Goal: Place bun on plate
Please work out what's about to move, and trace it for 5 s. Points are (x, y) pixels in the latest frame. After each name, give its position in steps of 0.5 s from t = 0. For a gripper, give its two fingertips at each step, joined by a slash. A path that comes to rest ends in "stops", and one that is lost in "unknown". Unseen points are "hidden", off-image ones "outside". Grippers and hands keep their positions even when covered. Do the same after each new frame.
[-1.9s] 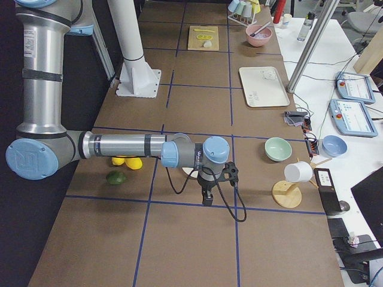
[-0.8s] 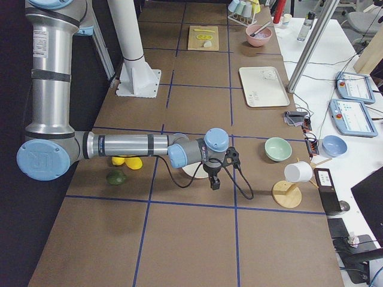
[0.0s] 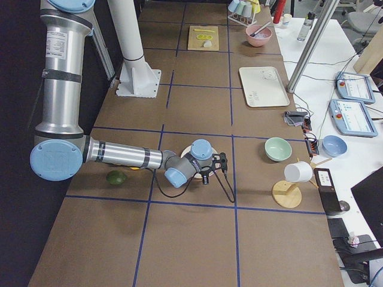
round cream plate: (199, 162) (203, 154) (208, 127) (213, 99) (211, 87) (207, 81) stops
robot's right gripper: (205, 169)/(207, 182) (207, 173)/(207, 174) (213, 145)/(213, 146) (216, 105)/(216, 106) (209, 90)/(209, 91) (205, 90)/(205, 91) (207, 89)/(205, 96) (216, 92)/(215, 103) (223, 114)/(227, 126) (218, 156)/(226, 172) (197, 183)/(202, 203)

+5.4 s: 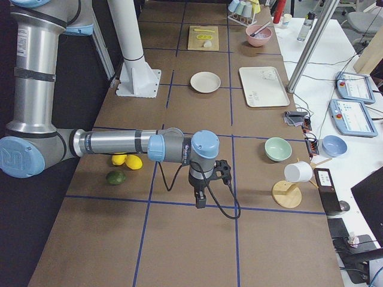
small white bun: (207, 44) (207, 44) (207, 44) (207, 44) (207, 44) (207, 45) (207, 52) (206, 59) (205, 73) (203, 82) (203, 82)
robot's left gripper: outside/(219, 2) (226, 5)/(223, 10) (219, 24)/(217, 29) (214, 33)/(214, 39) (210, 40)/(210, 45) (210, 44)/(210, 45) (212, 46)/(212, 47) (209, 64)/(210, 66) (207, 79)/(208, 81) (204, 79)/(207, 84) (206, 67)/(208, 75)

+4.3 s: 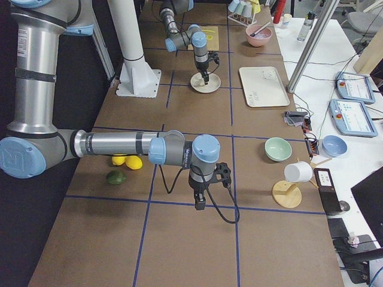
robot's left gripper: (205, 80)/(207, 84) (205, 73)/(208, 82) (210, 52)/(209, 59) (222, 23)/(217, 29) (224, 3)/(221, 8) outside outside stops

